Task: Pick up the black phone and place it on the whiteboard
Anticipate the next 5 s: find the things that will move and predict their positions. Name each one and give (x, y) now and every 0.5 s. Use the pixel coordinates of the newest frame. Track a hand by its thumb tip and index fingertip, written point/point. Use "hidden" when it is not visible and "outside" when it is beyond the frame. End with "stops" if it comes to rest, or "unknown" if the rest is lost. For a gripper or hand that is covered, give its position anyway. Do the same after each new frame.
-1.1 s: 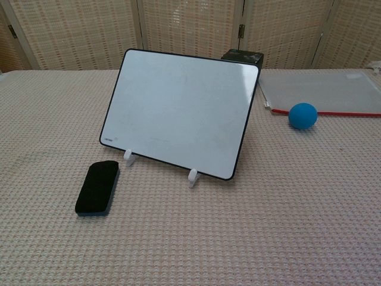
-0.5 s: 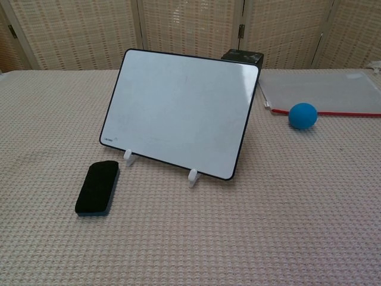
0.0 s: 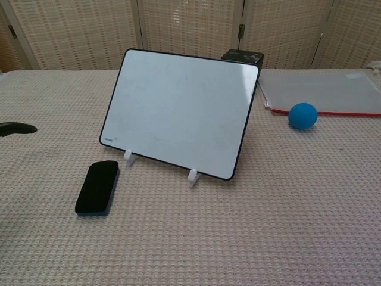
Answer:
black phone-like block with blue base: (98, 188) (98, 188) (98, 188) (98, 188) (96, 188) (90, 190) (90, 189) (94, 144) (113, 107) (139, 106) (165, 115)
silver robot hand: (0, 176)/(36, 129) (23, 192)/(81, 162) (48, 189)/(102, 171) (68, 194)/(119, 181) (72, 192)/(119, 180) (73, 194)/(116, 184) (73, 195)/(113, 178) (79, 155)/(103, 127) (102, 121)/(114, 90) (130, 120)/(141, 90) (155, 127)/(168, 100)

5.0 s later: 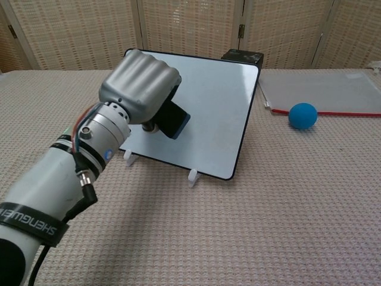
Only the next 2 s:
black phone-like block with blue base: (165, 115) (179, 120) (186, 120) stops
silver robot hand: (155, 127)/(168, 100) (170, 133)/(188, 107) (178, 135)/(203, 98) (159, 133)/(192, 70) (129, 126)/(160, 49)

